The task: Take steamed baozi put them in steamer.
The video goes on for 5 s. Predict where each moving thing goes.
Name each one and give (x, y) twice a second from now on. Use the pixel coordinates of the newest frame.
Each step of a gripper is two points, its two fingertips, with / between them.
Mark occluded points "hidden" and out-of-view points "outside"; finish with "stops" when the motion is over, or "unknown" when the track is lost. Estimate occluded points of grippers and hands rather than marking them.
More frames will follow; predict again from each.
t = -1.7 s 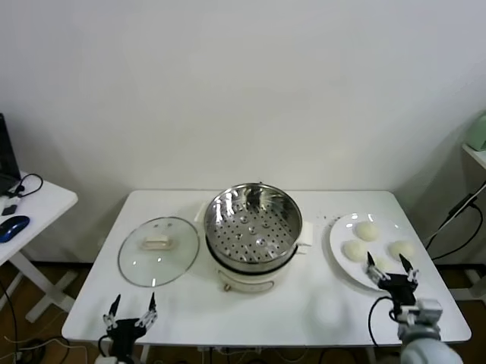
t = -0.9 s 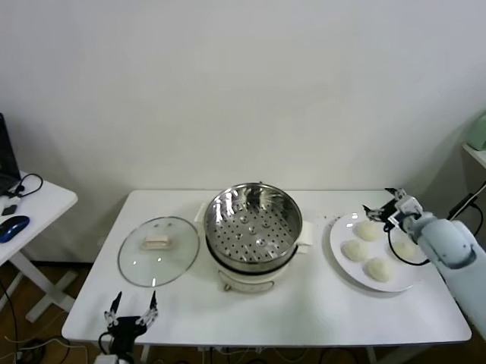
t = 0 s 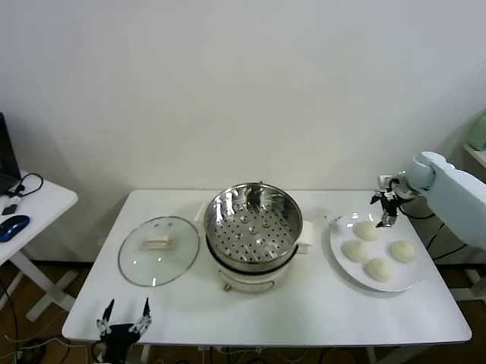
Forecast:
white baozi: (367, 231) (367, 231) (367, 231) (365, 231) (364, 230) (364, 230) (364, 223) (355, 176) (300, 163) (270, 183) (253, 199)
robot's left gripper: (112, 303)/(145, 300) (111, 308)/(144, 305) (112, 311)/(144, 308) (111, 312)/(143, 309) (111, 313)/(143, 310) (109, 313)/(141, 310) (105, 315)/(138, 311) (105, 315)/(139, 311) (107, 314)/(140, 310) (104, 315)/(137, 310) (102, 318)/(135, 313)
robot's right gripper: (373, 208)/(378, 231) (375, 216)/(382, 238) (369, 220)/(375, 242) (366, 218)/(371, 240) (366, 219)/(370, 241) (365, 220)/(368, 239) (365, 208)/(369, 223) (344, 162)/(350, 175) (283, 162)/(297, 173) (247, 184)/(262, 188) (248, 202)/(263, 205)

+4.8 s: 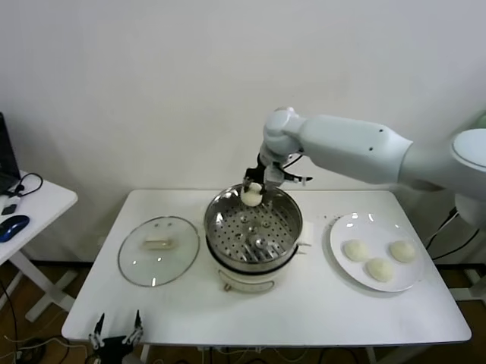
white baozi: (251, 195) (255, 206) (257, 208) stops
white baozi: (355, 250) (355, 250) (355, 250) (355, 250) (355, 250) (355, 250) (355, 250) (354, 249) (353, 248) (348, 229) (313, 187)
robot's right gripper: (245, 198)/(260, 201) (248, 205)/(262, 207) (247, 206)/(265, 210) (250, 198)/(277, 206) (309, 182)/(330, 202) (358, 211)/(369, 237) (363, 230)/(369, 256) (355, 236)/(359, 261) (353, 241)/(355, 257) (352, 224)/(354, 239) (311, 163)/(312, 179)

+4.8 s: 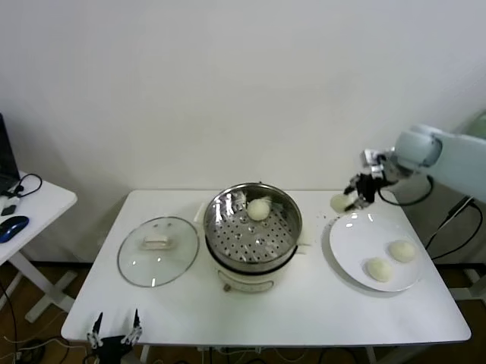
white baozi: (342, 203) (271, 162) (242, 192) (229, 217) (231, 225) stops
robot's right gripper: (337, 188)/(338, 203) (264, 159)/(265, 177) (229, 192)/(232, 209) (228, 213)/(232, 229) (228, 214)/(235, 236) (250, 205)/(258, 231) (335, 211)/(346, 237) (378, 239)/(391, 266) (383, 251)/(395, 277) (380, 257)/(391, 283) (379, 261)/(387, 280)

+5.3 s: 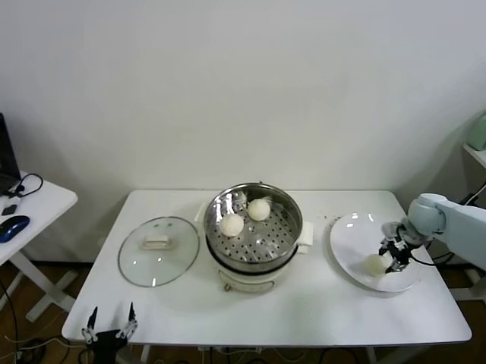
white baozi: (376, 265) (354, 221) (326, 214) (293, 231) (259, 248) (251, 253) (248, 254) stops
robot's right gripper: (378, 257)/(385, 274) (363, 222)/(370, 238) (297, 176)/(312, 192) (253, 221)/(271, 229) (247, 245)/(265, 249) (238, 253)/(257, 256) (247, 234)/(277, 241) (330, 202)/(355, 221) (390, 219)/(409, 244) (402, 229)/(417, 254) (405, 239)/(418, 264)

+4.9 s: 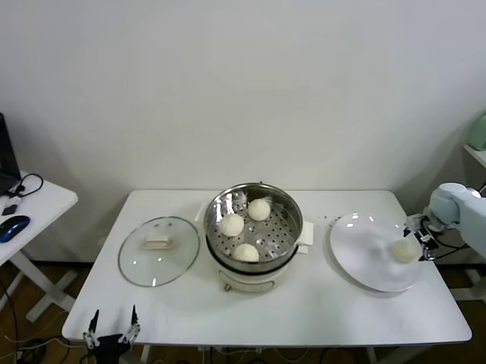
white baozi: (402, 251) (404, 251) (400, 242) (383, 221) (327, 190) (280, 205) (277, 215) (277, 221) (278, 226) stops
robot's left gripper: (96, 313)/(132, 307) (96, 313)/(131, 308) (95, 313)/(130, 308) (98, 311)/(133, 306) (100, 307)/(135, 302) (97, 305)/(132, 299) (94, 302)/(130, 296) (94, 301)/(129, 295) (93, 301)/(128, 295) (92, 298)/(128, 292) (93, 289)/(129, 284)
robot's right gripper: (405, 237)/(418, 262) (401, 239)/(413, 264) (401, 241)/(409, 258) (390, 213)/(396, 231) (327, 178)/(330, 199) (282, 198)/(285, 220) (280, 207)/(284, 226) (280, 215)/(284, 234) (278, 214)/(284, 237) (278, 192)/(281, 220) (290, 149)/(277, 175)

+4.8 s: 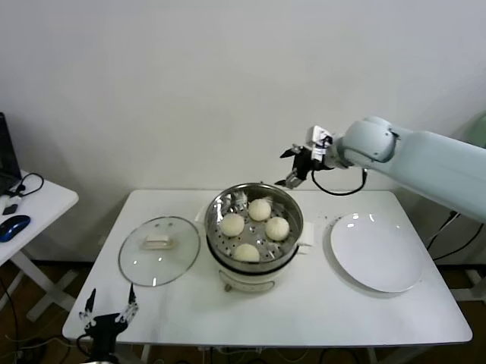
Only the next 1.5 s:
robot's left gripper: (93, 293)/(129, 287) (93, 282)/(130, 277) stops
robot's right gripper: (280, 162)/(274, 190) (318, 149)/(298, 171) (358, 173)/(331, 186) (379, 259)/(350, 265)

